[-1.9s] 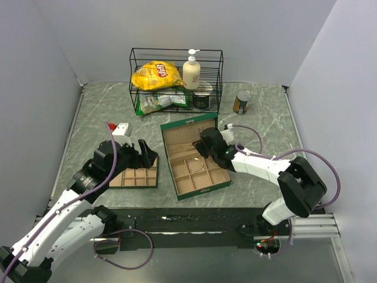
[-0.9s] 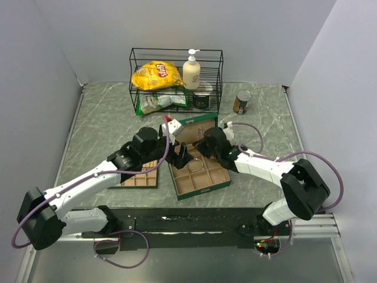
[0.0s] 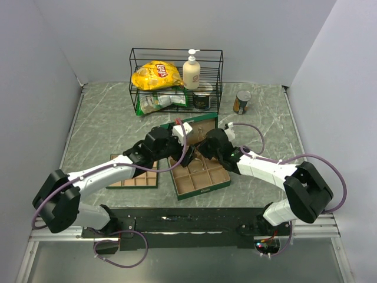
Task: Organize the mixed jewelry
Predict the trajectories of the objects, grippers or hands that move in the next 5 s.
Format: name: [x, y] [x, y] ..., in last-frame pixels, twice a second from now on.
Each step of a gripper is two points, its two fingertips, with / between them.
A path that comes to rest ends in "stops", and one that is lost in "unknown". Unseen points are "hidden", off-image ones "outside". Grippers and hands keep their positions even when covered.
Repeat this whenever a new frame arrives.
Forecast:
thin chain necklace: [188, 147] [192, 147] [192, 147] hidden [197, 150] stops
robot's left gripper: [184, 141]/[197, 155] [184, 144]/[197, 159] [185, 149]/[195, 160] [186, 149]/[194, 157] [185, 148]/[191, 153] stops
robot's right gripper: [195, 145]/[195, 145] [195, 145]/[195, 145] [195, 146]/[195, 146] [193, 142]/[199, 146] [202, 141]/[209, 144] [199, 144]/[210, 145] [198, 146]/[207, 146] [201, 145]/[204, 145] [199, 146]/[201, 146] [200, 145]/[200, 145] [201, 139]/[201, 139]

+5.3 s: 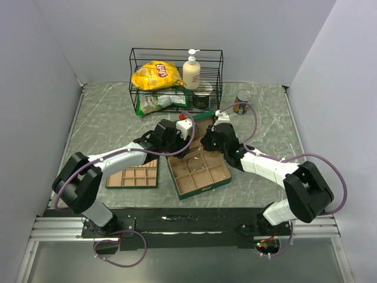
robot's right gripper: [201, 140]/[201, 140] [196, 132]/[196, 132] [191, 135]/[191, 135] [193, 140]/[193, 140] [195, 138]/[201, 138] [195, 147]/[201, 146] [191, 149]/[197, 148] [189, 147]/[194, 146] [193, 146]/[193, 146] [194, 140]/[194, 140] [193, 134]/[193, 134]

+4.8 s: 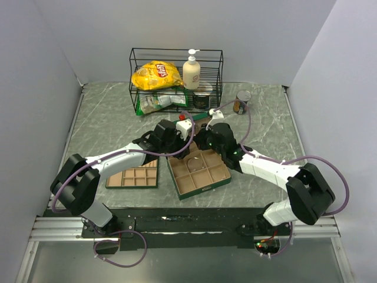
robot's right gripper: [194, 137]/[194, 137] [191, 130]/[191, 130] [190, 129]/[190, 129] [190, 128]/[190, 128] [190, 127]/[190, 127] [192, 134]/[192, 134] [195, 136]/[195, 136] [195, 135]/[196, 135] [193, 134]/[194, 134] [192, 134]/[195, 134] [202, 136]/[207, 136]

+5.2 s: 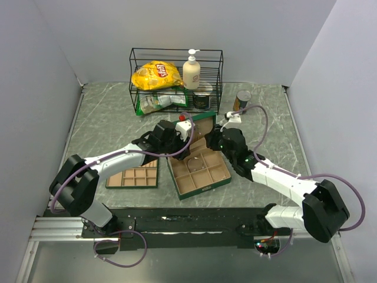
green hinged jewelry box: [194, 156] [194, 156] [194, 156] [194, 156] [194, 155] [197, 151] [200, 145] stops
robot's left gripper: [185, 149]/[190, 154] [184, 147]/[191, 154] [183, 137]/[192, 146] [162, 129]/[179, 141] [131, 132]/[152, 138] [106, 137]/[128, 133] [92, 143]/[113, 135] stops
robot's right gripper: [206, 135]/[212, 135] [215, 140]/[222, 142] [216, 144]/[224, 145] [217, 151]/[224, 152] [217, 151]/[222, 152] [221, 150]/[223, 150] [224, 147]/[225, 147] [222, 143]/[227, 144] [221, 140]/[227, 142] [206, 145]/[220, 145] [193, 142]/[211, 141]

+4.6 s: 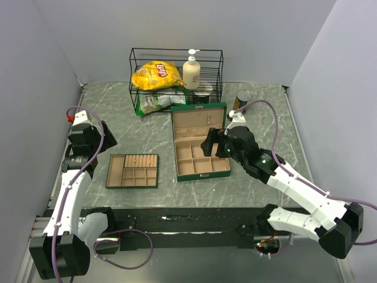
robot's right gripper: [202, 145]/[220, 144] [193, 143]/[211, 143] [195, 141]/[212, 142] [169, 151]/[188, 148] [154, 161]/[173, 156] [151, 170]/[165, 168] [153, 172]/[166, 171] [154, 173]/[164, 172] [155, 172]/[163, 171] stops

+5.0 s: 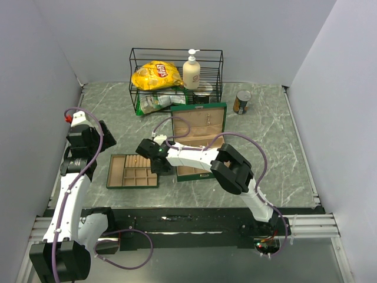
beige divided jewelry tray: [134, 171] [134, 171] [133, 172] [134, 173] [136, 174] [141, 172] [149, 168] [163, 162] [188, 153] [205, 152] [209, 155]
robot's left gripper: [91, 144]/[111, 135] [91, 144]/[111, 135] [91, 144]/[111, 135] [92, 144]/[111, 135] [91, 144]/[111, 135] [84, 143]/[104, 133] [79, 143]/[99, 132] [78, 144]/[98, 132] [83, 143]/[103, 133] [86, 143]/[107, 134] [91, 142]/[111, 134]
robot's right gripper: [157, 172]/[161, 171] [156, 172]/[161, 171] [158, 169]/[159, 169] [158, 169]/[160, 168] [159, 168]/[159, 168] [167, 167]/[167, 167] [174, 164]/[174, 164] [190, 159]/[190, 159] [218, 152]/[218, 152] [232, 151]/[232, 151] [235, 152]/[235, 152]

